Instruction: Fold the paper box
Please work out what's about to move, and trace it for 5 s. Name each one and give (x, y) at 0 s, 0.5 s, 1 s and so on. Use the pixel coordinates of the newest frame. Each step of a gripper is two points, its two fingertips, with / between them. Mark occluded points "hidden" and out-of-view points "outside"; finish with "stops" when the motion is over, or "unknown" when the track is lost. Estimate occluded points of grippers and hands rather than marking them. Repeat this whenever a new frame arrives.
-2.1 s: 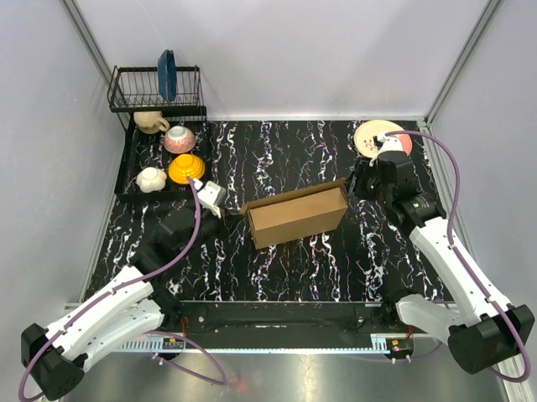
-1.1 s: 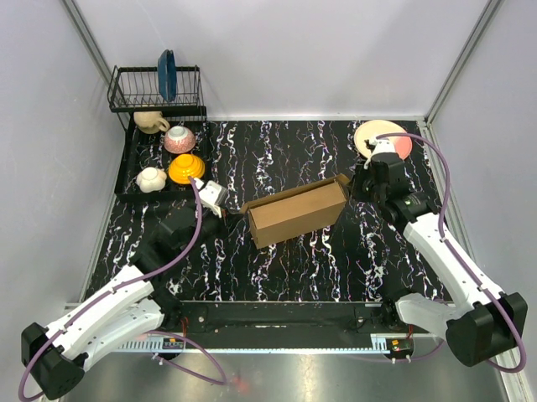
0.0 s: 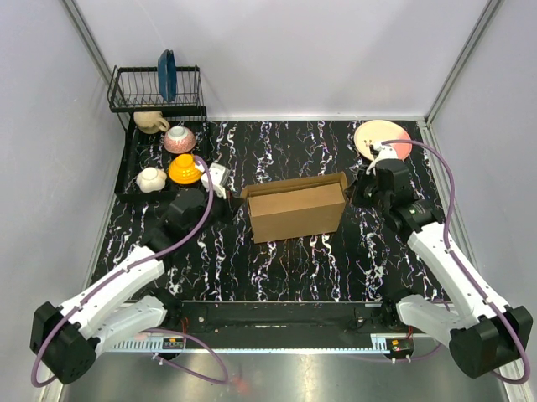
robot's left gripper: (244, 199)/(244, 199) (247, 189)/(247, 189) (248, 186)/(248, 186) (248, 186)/(248, 186) (248, 186)/(248, 186) (248, 186)/(248, 186) (250, 187)/(250, 187) (248, 187)/(248, 187) (245, 185)/(245, 185) stops
robot's right gripper: (345, 191)/(345, 191) (344, 195)/(344, 195) (346, 199)/(352, 200) (351, 188)/(361, 189) (351, 189)/(356, 189) (349, 189)/(356, 190) (350, 191)/(350, 191) (347, 187)/(347, 187) (343, 192)/(343, 192) (339, 194)/(339, 194) (337, 194)/(337, 194)

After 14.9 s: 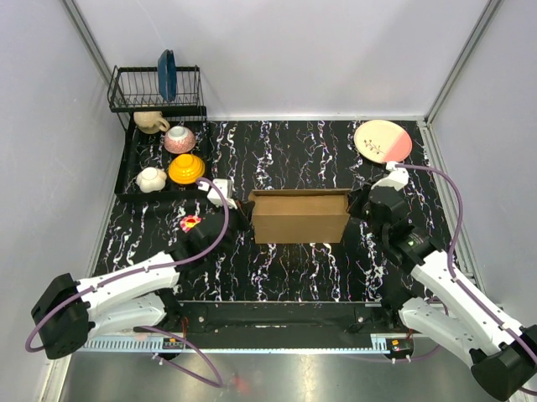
brown cardboard box: (300, 216) (303, 216) (305, 216) (303, 215) (299, 211) (301, 211) (293, 211) (278, 211) (272, 209) stops
robot's left gripper: (254, 203)/(254, 203) (256, 202)/(256, 202) (257, 202)/(257, 202) (256, 201)/(256, 201) (249, 201)/(249, 201) (253, 196)/(253, 196) (244, 193)/(244, 193) (227, 196)/(227, 196) (221, 196)/(221, 196) stops
robot's right gripper: (348, 195)/(348, 195) (353, 196)/(353, 196) (355, 211)/(368, 215) (372, 215)/(372, 215) (360, 235)/(360, 235) (356, 223)/(356, 223) (338, 223)/(338, 223) (319, 229)/(319, 229) (327, 213)/(327, 213) (329, 185)/(335, 186) (319, 183)/(327, 182)

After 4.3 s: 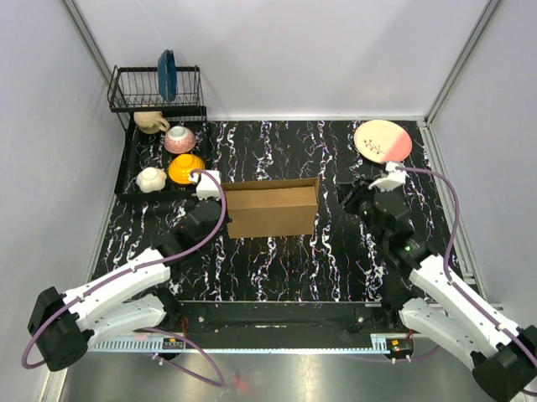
robot's right gripper: (337, 184)/(343, 186) (321, 185)/(328, 185) (317, 181)/(325, 180) (317, 181)/(321, 180) (318, 179)/(318, 179) (321, 185)/(321, 185) (320, 189)/(320, 189) (320, 190)/(320, 190) (321, 191)/(321, 191) (321, 191)/(321, 191) (324, 199)/(324, 199)

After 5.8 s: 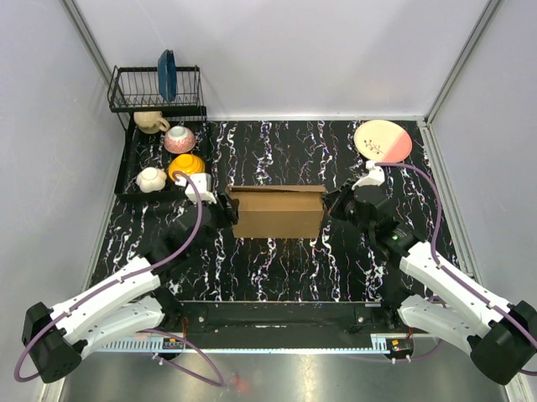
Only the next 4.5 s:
robot's left gripper: (219, 200)/(236, 199) (215, 194)/(228, 194) (218, 195)/(230, 195) (222, 189)/(230, 189) (228, 189)/(228, 189) (229, 190)/(229, 190) (229, 196)/(229, 196) (229, 201)/(229, 201) stops
robot's right gripper: (323, 199)/(323, 199) (323, 199)/(323, 199) (324, 199)/(324, 199) (324, 199)/(324, 199) (323, 199)/(323, 199) (323, 199)/(323, 199) (323, 200)/(323, 200) (323, 200)/(323, 200) (325, 208)/(331, 209) (338, 217)/(346, 218)

